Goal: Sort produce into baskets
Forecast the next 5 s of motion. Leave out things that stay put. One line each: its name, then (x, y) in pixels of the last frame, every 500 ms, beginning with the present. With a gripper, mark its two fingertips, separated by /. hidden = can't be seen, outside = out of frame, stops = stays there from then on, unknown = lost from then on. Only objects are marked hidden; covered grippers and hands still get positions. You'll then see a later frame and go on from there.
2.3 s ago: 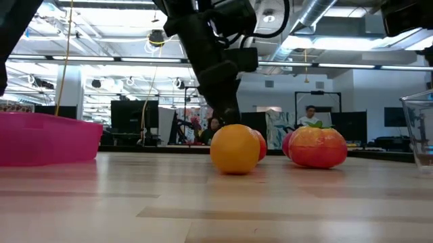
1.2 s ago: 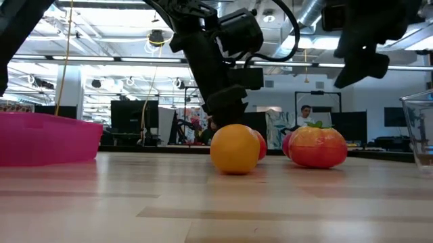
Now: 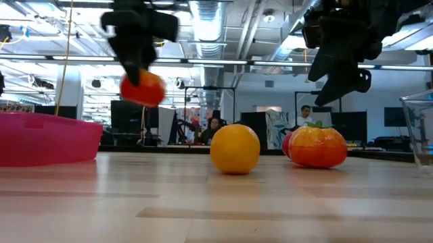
red-orange tomato: (143, 88) (95, 97) (63, 105) hidden hidden hidden hidden hidden hidden hidden hidden
robot's left gripper: (145, 91)/(138, 87) (80, 100)/(77, 95) (66, 108)/(62, 104) (63, 109)/(60, 105) (58, 110)/(55, 104) (59, 110)/(56, 104) (59, 110)/(53, 104) (66, 108)/(56, 106) stops
robot's right gripper: (309, 82)/(316, 106) (309, 81)/(316, 105) (308, 81)/(316, 105) (303, 75)/(311, 101) (275, 35)/(283, 72) (238, 23)/(257, 63) (223, 63)/(262, 89) (221, 115)/(266, 130) (219, 119)/(264, 133) (218, 132)/(265, 146) (215, 158)/(257, 169)

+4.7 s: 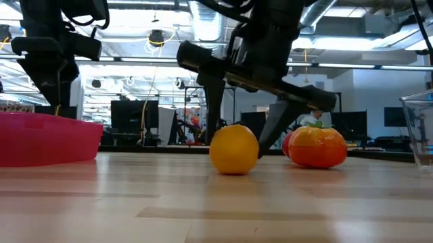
orange: (234, 149) (241, 147) (332, 54) (405, 11) hidden hidden hidden hidden hidden hidden hidden
robot's right gripper: (213, 150)/(261, 164) (217, 151)/(257, 162) (304, 59)/(334, 68) (410, 14)/(423, 25) outside outside outside (381, 8)/(397, 32) outside/(283, 38) (315, 109)/(318, 108) (320, 135)/(318, 126)

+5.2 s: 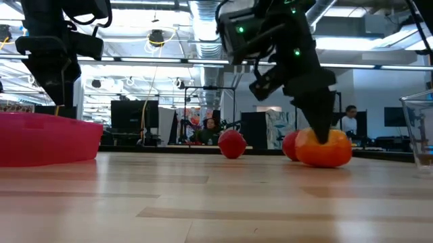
large orange heirloom tomato: (323, 147) (319, 147) (301, 146) (247, 142) (200, 132) (154, 98) (124, 70) (111, 51) (100, 34) (100, 34) (96, 43)
robot's left gripper: (70, 108)/(61, 105) (71, 108)/(62, 105) (79, 107)/(71, 103) (104, 100)/(94, 91) (135, 77)/(117, 65) (142, 51)/(107, 41) (137, 41)/(90, 35) (133, 39)/(80, 30) (128, 38)/(87, 31) (127, 38)/(90, 32) (122, 46)/(85, 40)
robot's right gripper: (326, 144)/(319, 135) (330, 149)/(324, 140) (298, 137)/(299, 134) (244, 132)/(253, 134) (197, 118)/(212, 125) (158, 91)/(176, 107) (122, 40)/(138, 72) (108, 10)/(122, 48) (105, 3)/(119, 43) (105, 3)/(120, 43) (107, 3)/(126, 54)

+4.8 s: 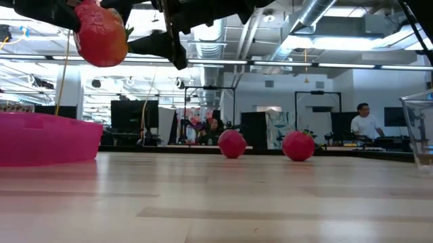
large orange heirloom tomato: (101, 34) (91, 53) (74, 70) (57, 86) (55, 98) (57, 110) (58, 115) stops
dark red round fruit: (232, 144) (232, 144) (232, 144) (232, 144) (232, 144) (232, 144) (231, 143) (228, 141) (220, 133) (189, 103) (158, 73)
robot's left gripper: (127, 38)/(90, 32) (111, 56)/(79, 53) (77, 88)/(46, 87) (75, 92)/(43, 91) (77, 92)/(39, 91) (82, 87)/(45, 85) (85, 84)/(50, 82) (85, 84)/(50, 82) (84, 84)/(47, 82) (81, 86)/(52, 81) (114, 69)/(92, 67)
robot's right gripper: (104, 0)/(120, 45) (137, 24)/(151, 68) (196, 82)/(209, 101) (213, 96)/(227, 110) (215, 99)/(230, 111) (214, 98)/(227, 110) (218, 114)/(234, 115) (224, 150)/(239, 146) (220, 150)/(233, 147) (183, 120)/(198, 123) (139, 77)/(154, 92)

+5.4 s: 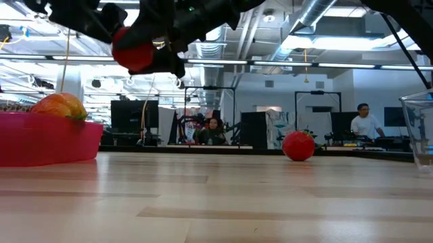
dark red round fruit: (133, 49) (131, 47) (129, 45) (127, 43) (84, 66) (57, 81) (34, 95) (23, 103) (20, 106) stops
robot's left gripper: (135, 48)/(114, 45) (137, 40)/(112, 31) (135, 39)/(117, 33) (135, 42)/(117, 35) (100, 62)/(85, 59) (46, 84)/(30, 76) (40, 94)/(23, 87) (35, 103)/(13, 100) (36, 104)/(11, 100) (34, 96)/(6, 88) (50, 84)/(30, 76)
robot's right gripper: (119, 46)/(131, 71) (109, 30)/(121, 57) (108, 30)/(121, 58) (107, 28)/(123, 61) (158, 78)/(173, 100) (167, 85)/(181, 105) (194, 100)/(207, 116) (209, 107)/(221, 120) (213, 108)/(225, 122) (237, 120)/(246, 125) (254, 110)/(261, 114)

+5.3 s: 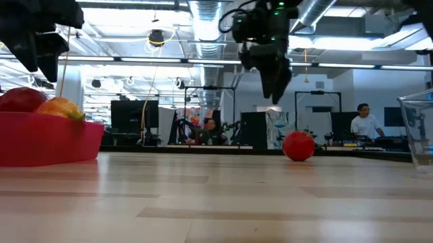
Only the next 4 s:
red tomato with green stem: (298, 146) (298, 146) (298, 146) (298, 146) (284, 139) (239, 111) (188, 59) (168, 23) (163, 5)
robot's left gripper: (53, 81)/(34, 72) (53, 81)/(35, 72) (53, 81)/(35, 72) (53, 81)/(35, 72) (53, 81)/(35, 72) (73, 74)/(56, 61) (129, 36)/(113, 23) (154, 8)/outside (165, 1)/outside
robot's right gripper: (267, 99)/(275, 104) (286, 114)/(295, 115) (291, 135)/(302, 132) (299, 160)/(308, 150) (293, 155)/(301, 148) (236, 129)/(248, 133) (166, 49)/(177, 76) outside/(157, 32) outside/(153, 20)

